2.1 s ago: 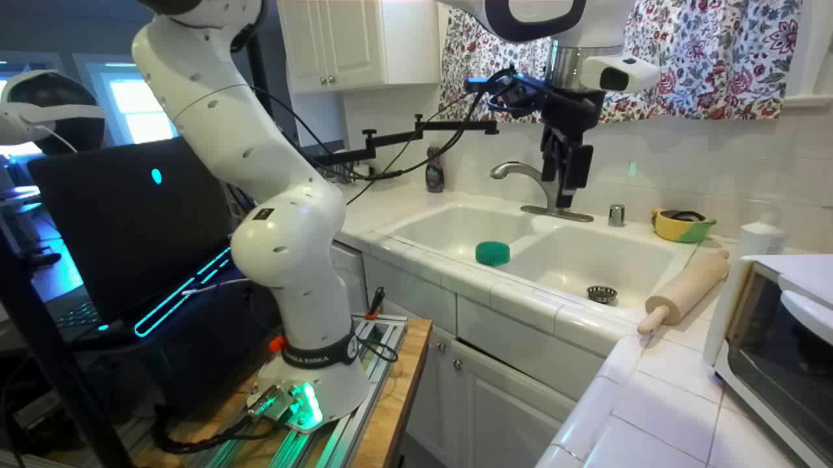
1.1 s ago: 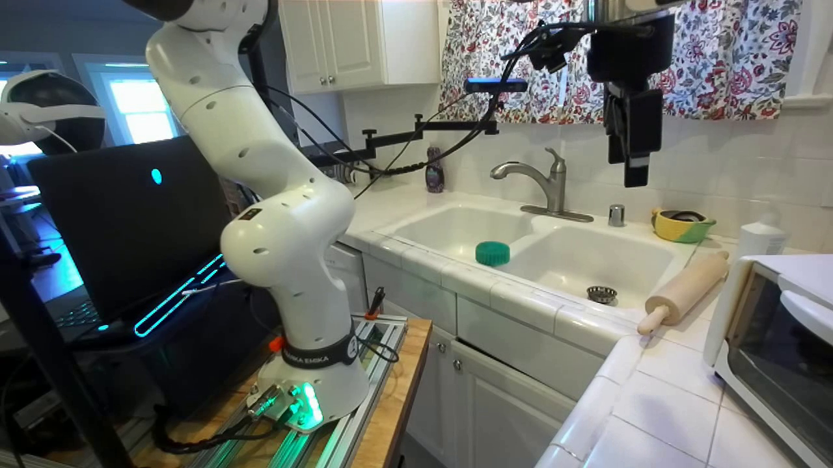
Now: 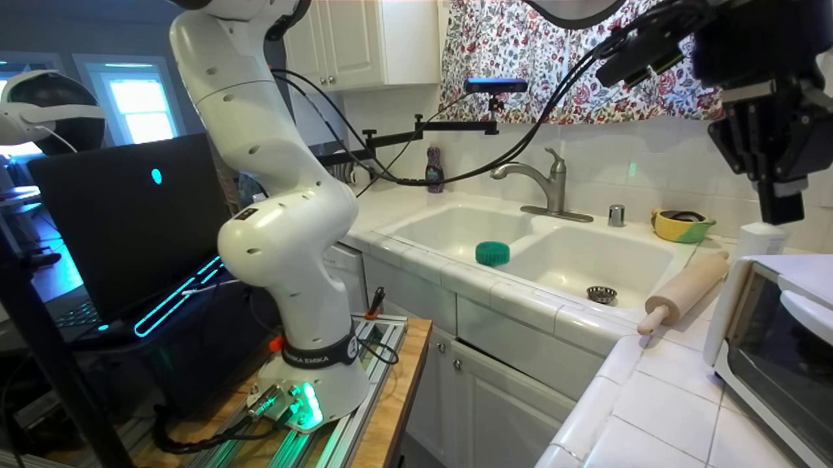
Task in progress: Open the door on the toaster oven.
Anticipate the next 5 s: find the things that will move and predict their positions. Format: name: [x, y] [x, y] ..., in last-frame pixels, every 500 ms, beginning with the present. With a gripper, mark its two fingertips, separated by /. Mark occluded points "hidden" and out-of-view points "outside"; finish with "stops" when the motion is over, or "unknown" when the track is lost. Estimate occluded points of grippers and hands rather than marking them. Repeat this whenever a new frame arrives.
gripper: [789, 221]/[788, 220] [811, 232]/[810, 232] [824, 238]/[823, 238] [822, 272]/[821, 272] [810, 295]/[810, 295] [827, 308]/[825, 308] outside outside outside outside [832, 332]/[832, 332]

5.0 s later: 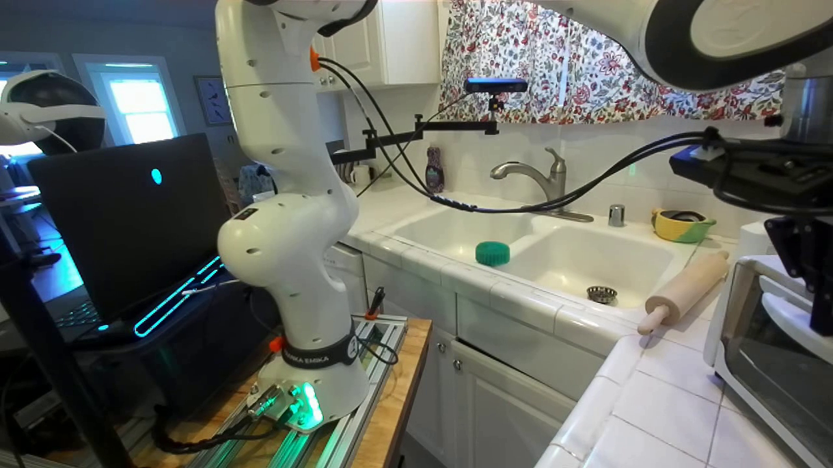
toaster oven glass door: [787, 355] [774, 374] [777, 371] [781, 366] [786, 361] [790, 355] stops
gripper: [832, 332]/[832, 332] [764, 352]/[763, 351] [696, 390]/[696, 390] [664, 415]/[663, 415] [685, 397]/[684, 397] [804, 288]/[803, 287] outside outside outside stops

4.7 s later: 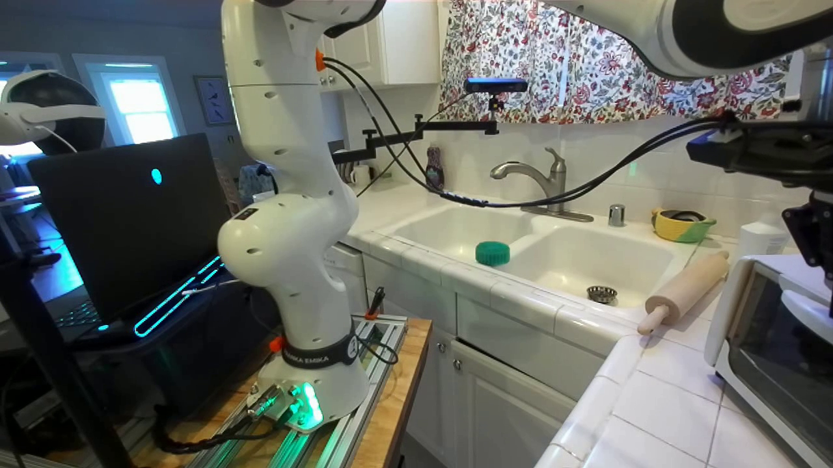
toaster oven glass door: [791, 354] [791, 354] [785, 360] [778, 368] [771, 376] [752, 397] [735, 415] [722, 425] stops
gripper: outside outside outside [795, 338]/[795, 338] [748, 353]/[747, 353] [696, 393]/[695, 393] [670, 444]/[670, 443] outside outside [654, 450]/[653, 449] [616, 340]/[610, 328]

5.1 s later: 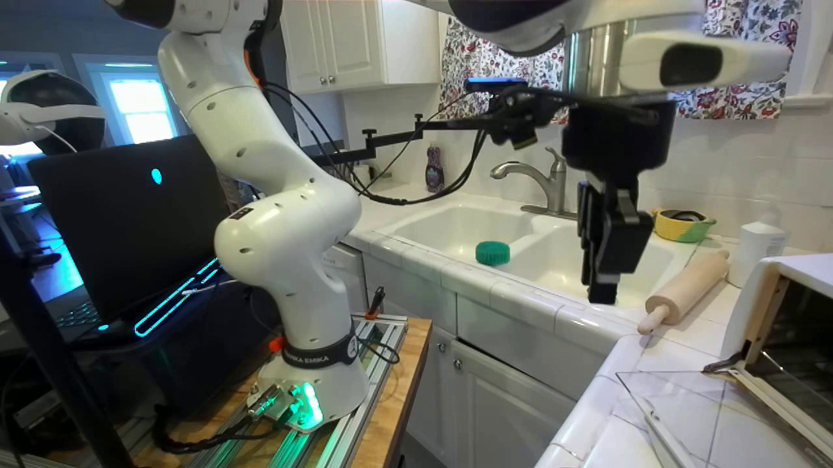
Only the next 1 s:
gripper: [602, 303]/[594, 288] [598, 203]/[591, 186] [623, 175]/[613, 162]

